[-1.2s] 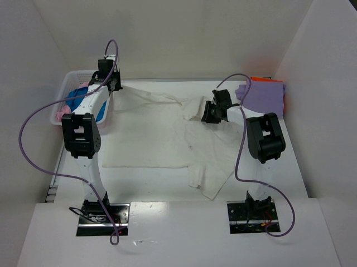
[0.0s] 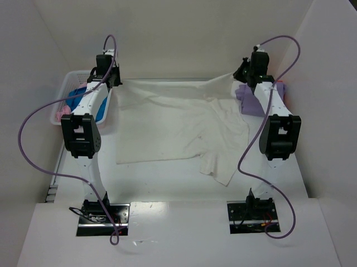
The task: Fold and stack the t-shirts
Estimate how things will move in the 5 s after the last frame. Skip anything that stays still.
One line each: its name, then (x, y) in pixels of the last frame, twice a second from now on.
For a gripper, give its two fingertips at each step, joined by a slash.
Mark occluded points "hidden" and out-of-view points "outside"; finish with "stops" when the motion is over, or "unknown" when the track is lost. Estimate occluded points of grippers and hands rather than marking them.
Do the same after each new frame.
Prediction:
white t-shirt: (184, 123) (183, 121) (182, 117) (183, 124) (184, 129) stops
robot's left gripper: (117, 81)/(117, 81) (117, 72)/(117, 72) (118, 74)/(118, 74) (120, 92)/(120, 92) (117, 98)/(117, 98) (117, 105)/(117, 105) (118, 107)/(118, 107) (120, 111)/(120, 111) (121, 117)/(122, 117) (117, 106)/(127, 106) (121, 107)/(128, 106)
robot's right gripper: (234, 73)/(234, 73) (227, 64)/(227, 64) (226, 53)/(226, 53) (227, 86)/(227, 86) (227, 93)/(227, 93) (226, 116)/(226, 116) (228, 123)/(228, 123) (229, 127)/(229, 127) (230, 129)/(230, 129) (234, 130)/(234, 130) (234, 131)/(234, 131)

